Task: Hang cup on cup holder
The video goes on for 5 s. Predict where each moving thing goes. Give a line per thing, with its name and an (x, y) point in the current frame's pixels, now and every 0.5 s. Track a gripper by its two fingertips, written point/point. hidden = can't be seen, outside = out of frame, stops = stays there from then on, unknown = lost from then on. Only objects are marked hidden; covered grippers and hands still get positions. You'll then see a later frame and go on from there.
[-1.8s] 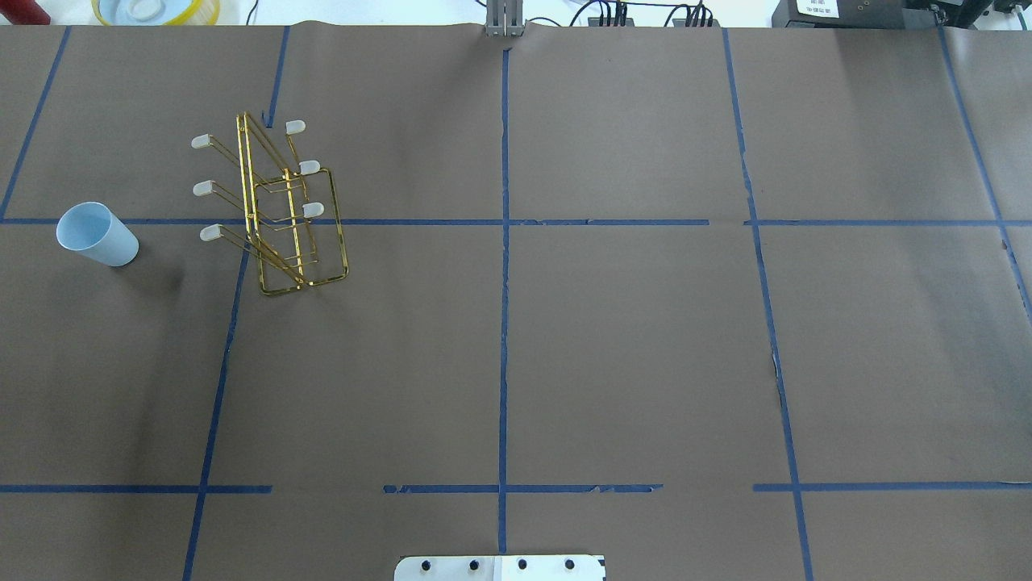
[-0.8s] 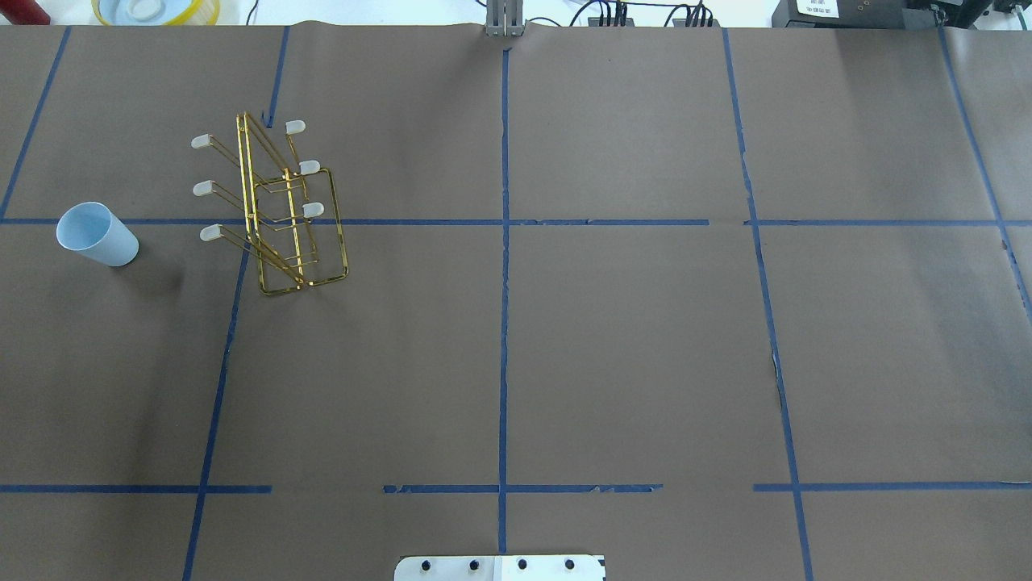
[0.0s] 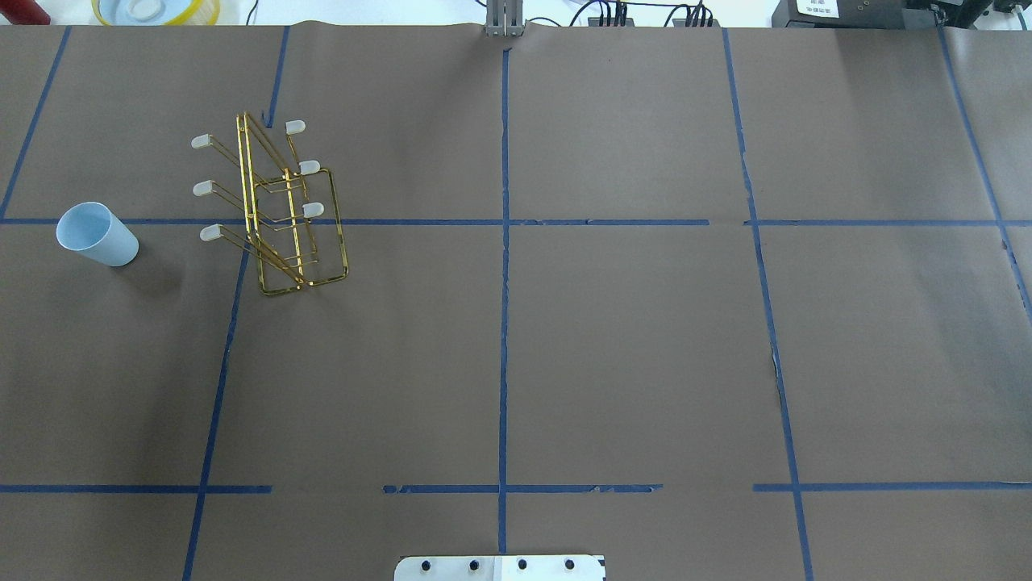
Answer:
robot's left gripper: outside outside outside outside outside/(2, 138) outside/(48, 169) (5, 220)/(68, 205) (15, 244)/(80, 231) (30, 253)/(96, 243) (45, 255)/(109, 246) (53, 258)/(116, 249)

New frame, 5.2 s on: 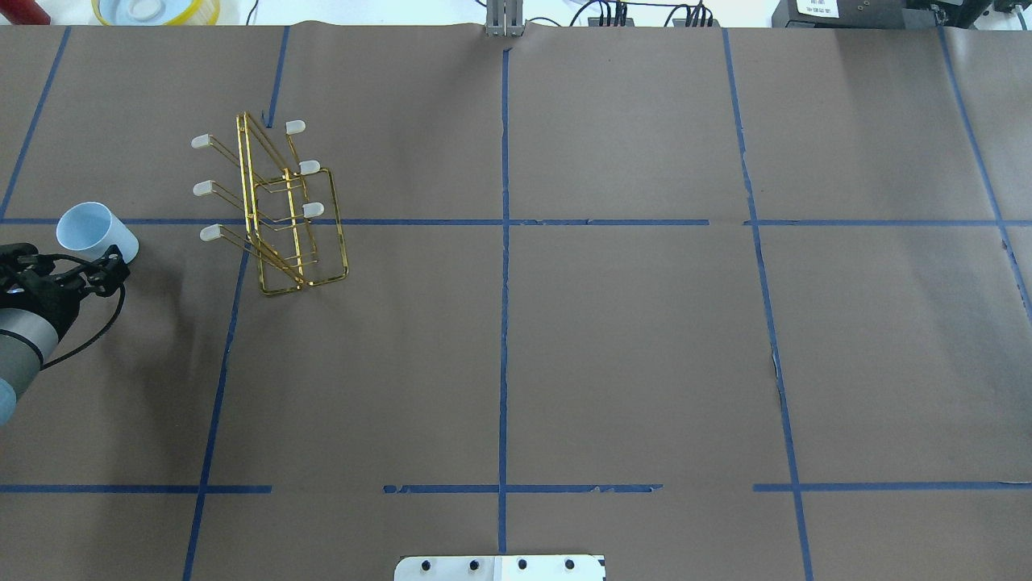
light blue cup: (97, 234) (97, 234) (97, 234) (96, 231) (95, 227) (95, 224) (95, 224) (93, 214) (83, 187) (71, 153) (57, 140)
robot's left gripper: (53, 260)/(116, 251) (57, 261)/(119, 252) (68, 245)/(128, 235) (74, 236)/(132, 226) (77, 233)/(135, 222) (83, 237)/(139, 227) (90, 235)/(138, 226) (93, 225)/(133, 217) (96, 203)/(136, 194) (74, 160)/(122, 161) (53, 140)/(109, 156)

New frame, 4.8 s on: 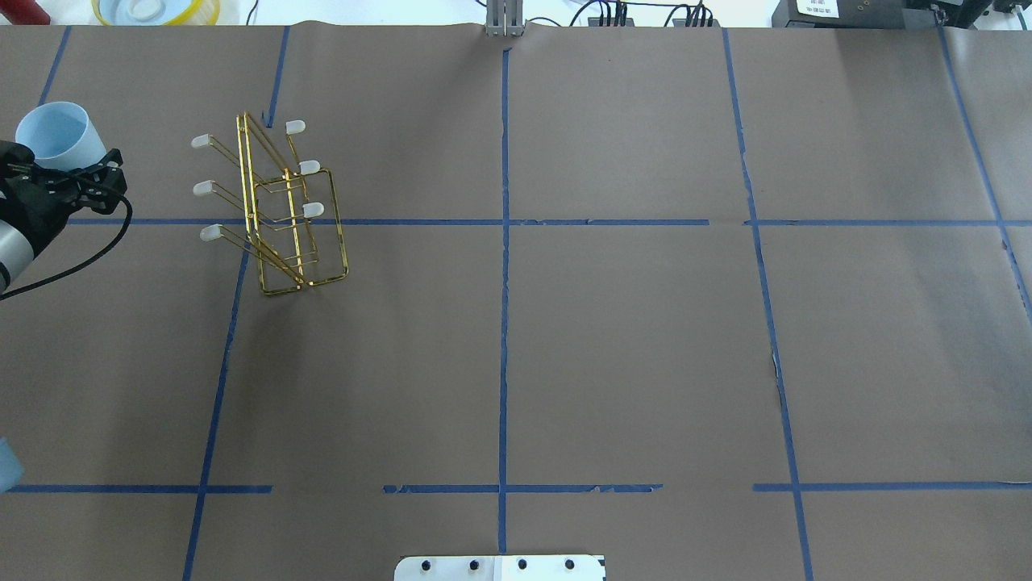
light blue cup: (63, 140) (54, 139) (68, 141) (74, 147) (74, 151) (64, 151) (55, 153) (58, 168) (81, 187) (124, 187) (149, 197)
robot's left gripper: (64, 147)/(116, 155) (45, 134)/(102, 158) (55, 128)/(109, 163) (66, 138)/(114, 178) (41, 106)/(74, 153) (29, 93)/(46, 138) (39, 105)/(39, 143) (41, 119)/(26, 151) (81, 145)/(57, 172) (124, 149)/(96, 172) (148, 161)/(119, 181)

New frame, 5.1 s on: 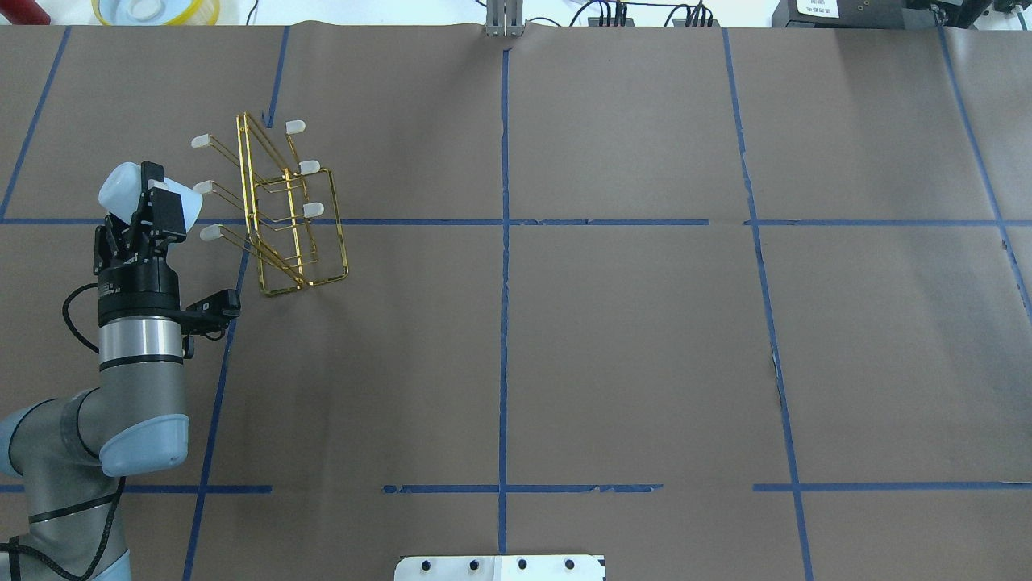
light blue cup: (152, 199) (167, 207) (184, 218) (193, 228) (200, 231) (201, 231) (218, 239) (224, 246) stops
robot's left gripper: (150, 164)/(121, 184) (165, 175)/(133, 194) (185, 184)/(153, 201) (195, 197)/(162, 213) (204, 200)/(171, 215) (205, 201)/(172, 216) (208, 202)/(168, 224) (203, 199)/(164, 221) (148, 186)/(122, 213) (49, 185)/(79, 218) (22, 197)/(107, 226)

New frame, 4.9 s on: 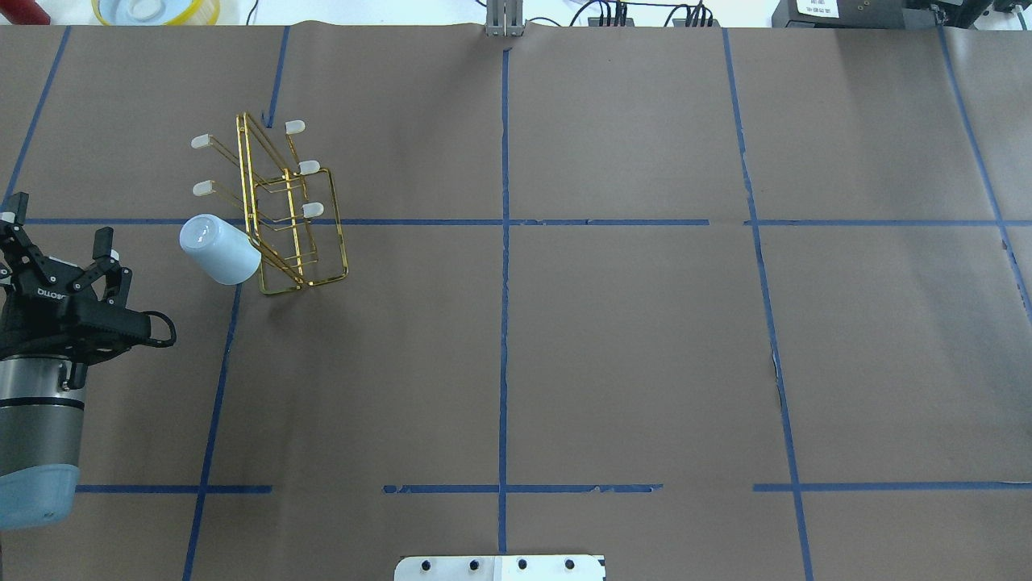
robot's left gripper: (23, 195)/(102, 226) (39, 213)/(127, 227) (69, 252)/(134, 247) (80, 290)/(139, 288) (15, 268)/(74, 280) outside outside outside outside outside outside

